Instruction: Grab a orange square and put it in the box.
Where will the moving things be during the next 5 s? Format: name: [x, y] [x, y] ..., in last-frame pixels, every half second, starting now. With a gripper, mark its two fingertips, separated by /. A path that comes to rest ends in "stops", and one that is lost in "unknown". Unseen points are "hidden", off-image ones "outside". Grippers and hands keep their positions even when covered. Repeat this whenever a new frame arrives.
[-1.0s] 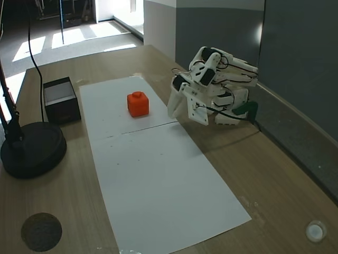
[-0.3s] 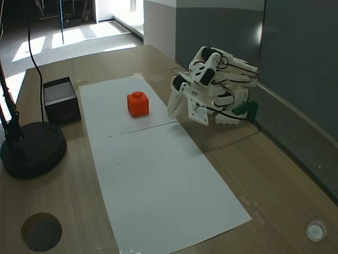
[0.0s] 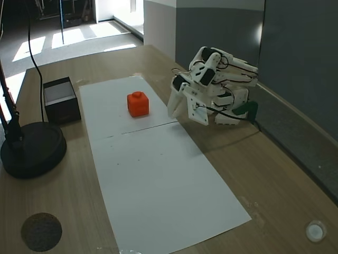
orange cube: [138, 104] [138, 104] [138, 104] [138, 104] [127, 95] [100, 73] [73, 51] [65, 68] [62, 78] [63, 77] [62, 95]
white robot gripper: [169, 115]/[173, 117] [152, 102]/[160, 108] [132, 58]/[151, 79] [128, 82]/[147, 94] [116, 88]/[133, 95] [91, 64]/[105, 76] [67, 41]/[77, 57] [59, 61]/[67, 76] [56, 72]/[62, 86] [56, 70]/[63, 85] [53, 60]/[62, 82]

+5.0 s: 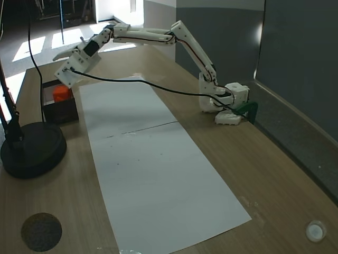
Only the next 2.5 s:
white robot gripper: [53, 60]/[62, 82] [66, 74]/[76, 81] [118, 21]/[121, 25] [162, 25]/[163, 28] [165, 58]/[166, 62] [158, 89]/[161, 94]

